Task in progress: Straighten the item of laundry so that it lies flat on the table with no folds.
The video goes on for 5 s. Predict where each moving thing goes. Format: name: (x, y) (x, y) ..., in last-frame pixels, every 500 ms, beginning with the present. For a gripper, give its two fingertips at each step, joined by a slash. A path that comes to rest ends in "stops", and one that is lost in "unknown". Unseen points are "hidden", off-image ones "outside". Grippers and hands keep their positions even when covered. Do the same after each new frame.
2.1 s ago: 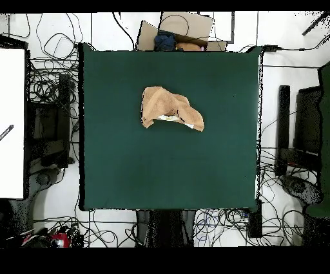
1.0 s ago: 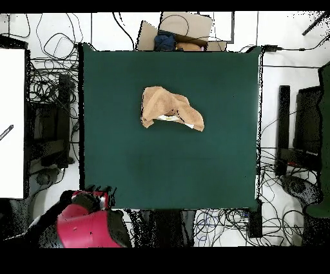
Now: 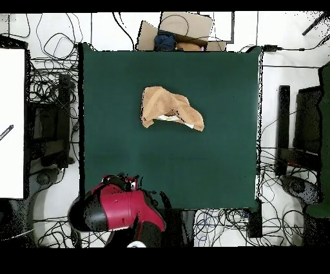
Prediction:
tan towel: (170, 108) (170, 108) (170, 108) (170, 108) (170, 107) (169, 106) (168, 102) (165, 96) (163, 93) (163, 91) (164, 90)
gripper: (127, 173)/(137, 174) (139, 167)/(150, 169) (151, 156)/(161, 158) (157, 138)/(167, 139) (162, 126)/(172, 128) (163, 113)/(173, 115) (164, 103)/(173, 104) (165, 97)/(174, 98) (165, 93)/(174, 95) (165, 90)/(175, 92) (169, 94)/(179, 95)

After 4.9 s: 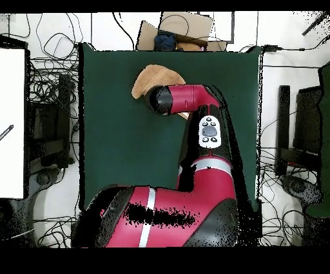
tan towel: (164, 90) (164, 90) (164, 90) (164, 90) (164, 89) (167, 89) (168, 88) (168, 88) (169, 88) (174, 88) (177, 88)
gripper: (169, 93)/(179, 94) (170, 95)/(179, 95) (169, 96)/(179, 96) (168, 94)/(177, 92) (169, 89)/(178, 87) (176, 88)/(185, 85) (178, 86)/(187, 84) (183, 84)/(192, 81) (188, 80)/(197, 77) (192, 80)/(201, 78) (195, 80)/(205, 78)

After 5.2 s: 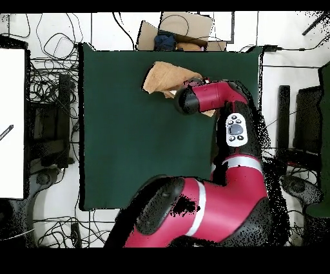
tan towel: (178, 87) (179, 87) (179, 88) (178, 88) (171, 91) (167, 94) (162, 97) (156, 102) (148, 109) (142, 116) (140, 120)
gripper: (195, 79)/(205, 78) (196, 79)/(205, 76) (195, 80)/(205, 77) (195, 81)/(204, 77) (191, 84)/(199, 80) (185, 91)/(192, 87) (180, 96)/(187, 91) (173, 105)/(179, 99) (158, 125)/(162, 119) (149, 135)/(153, 128) (148, 138)/(151, 131)

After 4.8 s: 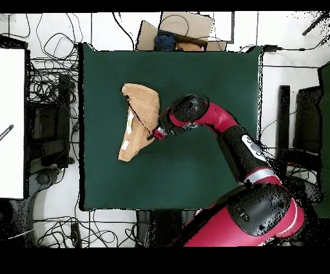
tan towel: (140, 119) (140, 120) (140, 122) (141, 123) (142, 124) (142, 125) (144, 126) (143, 124) stops
gripper: (148, 138)/(151, 131) (148, 139)/(151, 132) (149, 140)/(153, 133) (151, 142)/(154, 134) (152, 142)/(155, 134) (153, 142)/(156, 134) (157, 142)/(159, 134) (158, 138)/(160, 129) (154, 136)/(157, 128) (149, 133)/(155, 127) (150, 129)/(157, 124)

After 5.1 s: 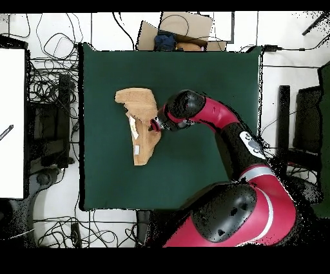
gripper: (150, 129)/(157, 124) (155, 125)/(162, 121) (162, 118)/(169, 114) (167, 109)/(175, 105) (162, 102)/(169, 97) (141, 102)/(149, 97) (125, 100)/(133, 95) (118, 94)/(127, 91) (116, 92)/(126, 89) (117, 87)/(127, 85) (122, 85)/(131, 83)

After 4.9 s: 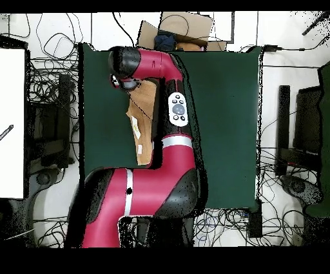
gripper: (120, 85)/(130, 83) (126, 84)/(135, 81) (130, 82)/(139, 78) (131, 82)/(140, 79) (130, 84)/(139, 81) (134, 87)/(143, 85) (135, 87)/(144, 85) (135, 86)/(144, 83) (135, 84)/(143, 82) (133, 82)/(142, 79) (133, 80)/(142, 77)

